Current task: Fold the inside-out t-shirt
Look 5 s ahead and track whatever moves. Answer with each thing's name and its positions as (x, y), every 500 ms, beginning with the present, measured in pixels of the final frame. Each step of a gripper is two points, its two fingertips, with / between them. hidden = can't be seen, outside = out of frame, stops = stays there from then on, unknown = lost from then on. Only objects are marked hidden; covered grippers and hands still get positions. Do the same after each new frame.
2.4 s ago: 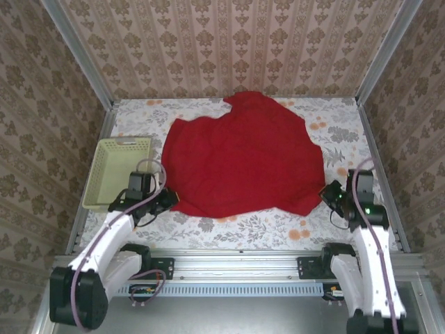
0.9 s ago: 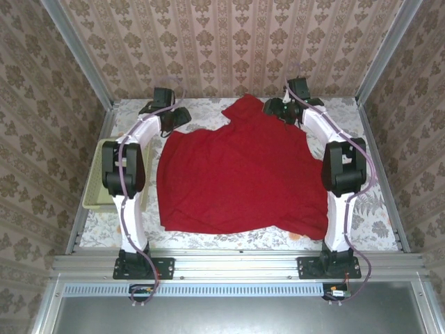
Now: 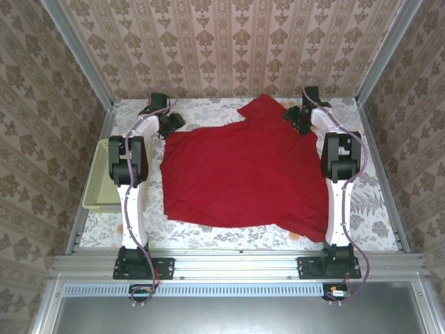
red t-shirt: (248, 170) (251, 170) (251, 170) (253, 168) (254, 168) (254, 168) (254, 168) (254, 168) (255, 167) (255, 164) (256, 162)
robot's left gripper: (171, 131)/(181, 125) (165, 120)/(176, 113) (179, 132)/(189, 126) (166, 132)/(176, 126) (172, 115)/(182, 110) (184, 129)/(193, 125) (175, 117)/(184, 111) (164, 143)/(180, 138) (174, 195)/(189, 194) (181, 192)/(186, 192) (177, 185)/(178, 185)
robot's right gripper: (286, 120)/(296, 129) (289, 120)/(300, 128) (279, 104)/(291, 111) (293, 114)/(303, 123) (291, 112)/(302, 120) (286, 106)/(297, 114) (292, 102)/(301, 111) (298, 115)/(311, 124) (294, 173)/(310, 180) (300, 204)/(317, 212) (290, 214)/(306, 221)

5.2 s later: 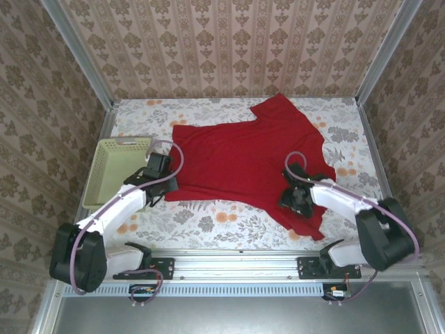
robot's left gripper: (169, 182)/(169, 182) (159, 180)/(160, 180) (161, 180)/(161, 180) (162, 180)/(162, 179) (168, 186)/(168, 186) (164, 203)/(165, 202) (165, 183)/(165, 183) (166, 177)/(170, 176) (157, 175)/(173, 171) (168, 201)/(177, 199) (169, 197)/(169, 197)
robot's right gripper: (284, 205)/(300, 212) (275, 185)/(291, 188) (301, 211)/(317, 219) (304, 214)/(308, 216) (324, 201)/(325, 201) (336, 196)/(337, 197) (314, 151)/(315, 151) (304, 133)/(305, 133) (300, 145)/(313, 149) (303, 177)/(313, 185) (314, 174)/(323, 182)

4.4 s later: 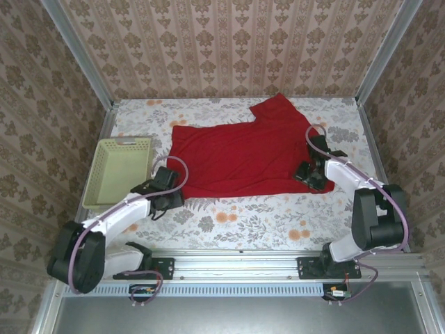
robot's left gripper: (167, 201)/(178, 198) (170, 198)/(171, 197) (155, 193)/(162, 191) (167, 183)/(180, 180) (177, 184)/(191, 181) (177, 192)/(191, 190) (176, 193)/(191, 190) stops
robot's right gripper: (298, 178)/(309, 184) (311, 175)/(319, 183) (323, 171)/(331, 179) (302, 155)/(312, 162) (272, 168)/(287, 174) (268, 153)/(269, 154) (269, 148)/(277, 151) (279, 173)/(287, 176) (279, 170)/(280, 170) (269, 142)/(270, 142) (270, 146)/(281, 147)

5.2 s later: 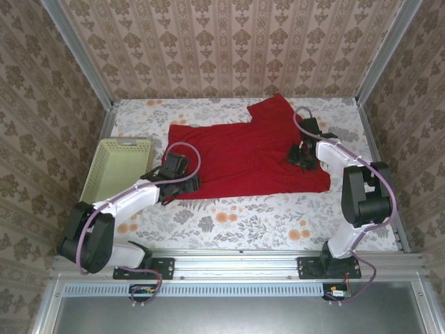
red t-shirt: (250, 153) (252, 159) (255, 173) (255, 175) (255, 175) (255, 175) (255, 175) (255, 175) (255, 175) (255, 176) (255, 184)
robot's left gripper: (179, 184)/(195, 182) (185, 194)/(201, 193) (185, 211)/(202, 211) (170, 146)/(188, 141) (172, 145)/(186, 141) (174, 147)/(182, 145) (180, 145)/(182, 145) (183, 148)/(183, 148) (178, 145)/(179, 145) (175, 141)/(175, 141) (173, 154)/(174, 154)
robot's right gripper: (290, 161)/(300, 164) (301, 176)/(310, 184) (318, 194)/(327, 203) (317, 146)/(329, 155) (303, 126)/(316, 133) (288, 111)/(300, 116) (283, 110)/(295, 115) (286, 115)/(291, 117) (293, 113)/(293, 113) (301, 107)/(301, 107) (321, 130)/(321, 130)

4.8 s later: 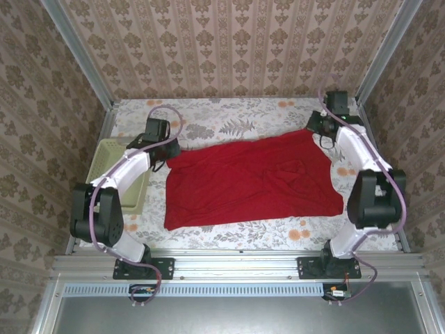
red t-shirt: (254, 181) (255, 190) (255, 192) (255, 193) (256, 193) (259, 192) (259, 192) (255, 192) (251, 193) (254, 195) (258, 198)
robot's left gripper: (173, 149)/(173, 149) (175, 171)/(175, 171) (165, 190)/(174, 189) (177, 175)/(188, 173) (173, 191)/(184, 186) (185, 163)/(196, 159) (180, 174)/(184, 172) (175, 173)/(183, 170) (174, 186)/(182, 183) (182, 191)/(190, 189) (196, 185)/(203, 183)
robot's right gripper: (314, 124)/(314, 124) (329, 153)/(329, 153) (321, 191)/(327, 197) (303, 164)/(316, 173) (300, 176)/(310, 187) (310, 160)/(326, 171) (315, 173)/(331, 185) (312, 170)/(333, 182) (308, 174)/(320, 179) (325, 173)/(325, 173) (325, 151)/(326, 151)

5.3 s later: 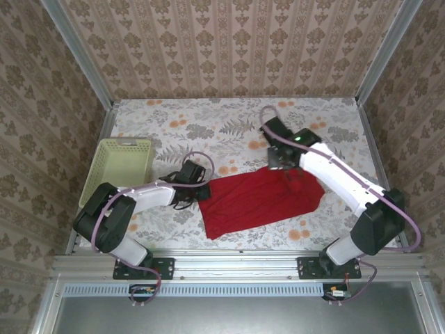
red t-shirt: (260, 199) (247, 205) (241, 209) (238, 207) (238, 198) (238, 189) (243, 188) stops
robot's left gripper: (204, 194)/(208, 193) (208, 192)/(210, 192) (203, 195)/(205, 194) (182, 194)/(192, 191) (203, 195)/(207, 194) (237, 151)/(238, 151) (220, 156)/(237, 162) (233, 169)/(238, 172) (206, 159)/(209, 159) (199, 171)/(208, 169) (207, 166)/(209, 166)
robot's right gripper: (282, 161)/(283, 161) (229, 186)/(230, 186) (209, 192)/(215, 192) (247, 171)/(263, 171) (261, 180)/(273, 180) (261, 206)/(271, 208) (269, 174)/(281, 178) (276, 166)/(288, 171) (266, 160)/(278, 162) (251, 150)/(262, 150) (251, 136)/(252, 136)

